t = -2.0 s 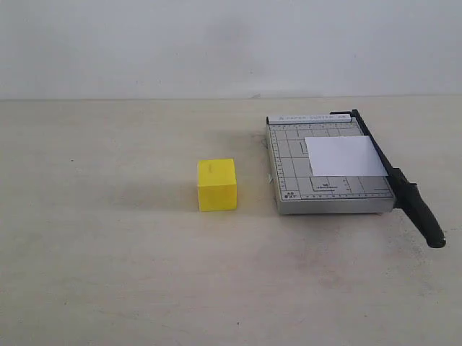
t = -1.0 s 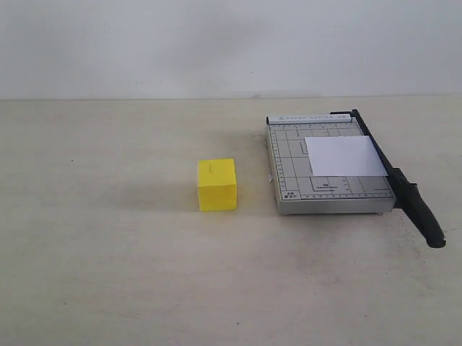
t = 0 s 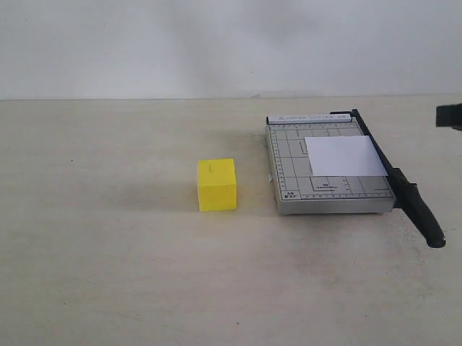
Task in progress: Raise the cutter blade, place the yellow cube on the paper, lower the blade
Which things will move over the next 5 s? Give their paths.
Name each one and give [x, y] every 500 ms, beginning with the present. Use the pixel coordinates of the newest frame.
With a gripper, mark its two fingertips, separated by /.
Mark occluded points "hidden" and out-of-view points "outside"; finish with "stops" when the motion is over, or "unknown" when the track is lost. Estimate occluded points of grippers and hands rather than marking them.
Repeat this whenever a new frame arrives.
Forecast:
black cutter blade with handle: [404, 190] [404, 190] [404, 190] [404, 190] [404, 190] [404, 190] [404, 190] [404, 190] [413, 158] [413, 142] [413, 139]
robot's right gripper: outside outside outside outside outside [435, 194]/outside [418, 209]/[461, 207] [433, 212]/[450, 212] [454, 152]/outside [461, 126]/outside [460, 123]/outside

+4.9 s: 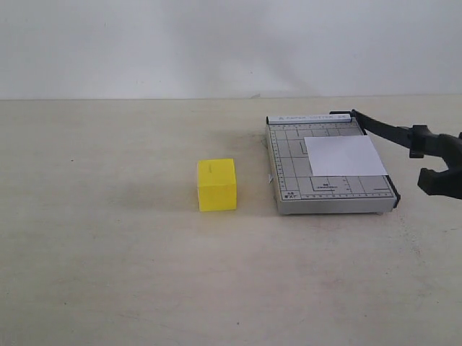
white paper sheet: [345, 156] [345, 156] [345, 156] [345, 156] [345, 156] [345, 156] [345, 156] [346, 156] [358, 161] [371, 165] [378, 166]
robot's left gripper: outside outside outside outside [180, 74]/[183, 76] [322, 118]/[325, 120] [325, 150]/[327, 151] [323, 160]/[326, 162] [337, 167]/[339, 168] [361, 171]/[363, 173] [357, 160]/[359, 162]
robot's right gripper: outside [457, 108]/outside outside outside outside outside outside outside outside outside outside

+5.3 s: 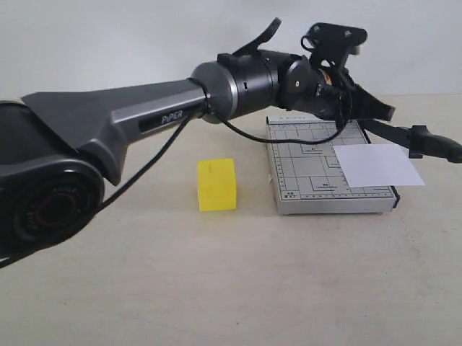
yellow cube: [217, 185] [213, 184] [209, 184] [205, 183] [198, 181] [194, 180] [195, 181] [196, 176] [221, 151] [294, 134] [350, 124]
robot's left gripper: [359, 111]/[362, 112] [232, 120]/[235, 120] [199, 175]/[263, 174] [199, 161]/[260, 159] [180, 136]/[240, 149] [177, 143]/[233, 154] [184, 161]/[239, 171] [185, 164]/[220, 171] [223, 105]/[260, 111] [336, 76]/[369, 86] [352, 102]/[382, 115]

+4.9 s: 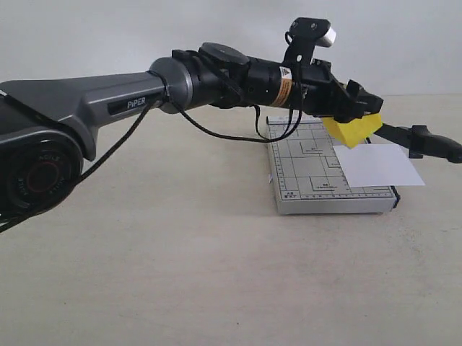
yellow cube: [352, 120] [343, 141] [358, 149] [356, 156] stops
robot's left gripper: [353, 93]/[383, 105] [347, 119]/[374, 137] [367, 124]/[393, 149] [364, 126]/[391, 154] [357, 118]/[389, 149] [371, 13]/[374, 14] [188, 103]/[190, 104] outside outside outside outside

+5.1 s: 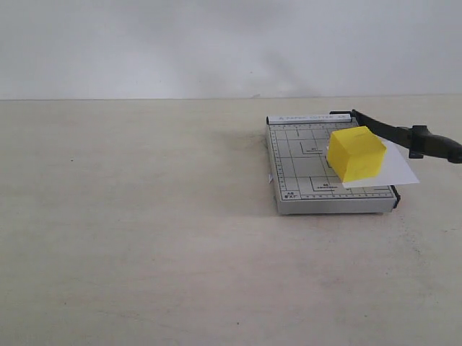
black cutter blade with handle: [413, 140] [413, 140] [413, 140] [413, 140] [413, 140] [413, 140] [413, 140] [413, 140] [413, 140] [413, 143] [412, 154]
robot's right gripper: outside outside outside outside outside [461, 140]/outside [461, 140]/outside outside [453, 151]/outside [454, 152]/outside [446, 171]/[460, 171]

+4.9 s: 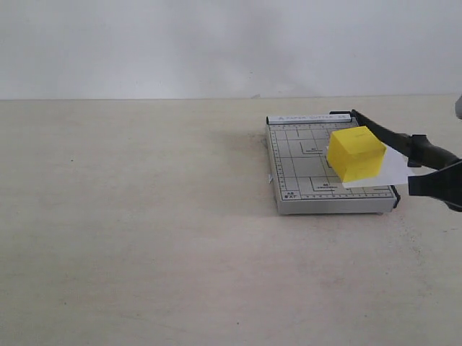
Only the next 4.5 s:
white paper sheet: [371, 164] [369, 165] [362, 165] stops
black cutter blade with handle: [413, 147] [408, 174] [405, 186] stops
robot's right gripper: [448, 168]/outside [429, 215]/[442, 216] [424, 242]/[438, 243] [404, 250]/[438, 256] outside outside outside outside stops

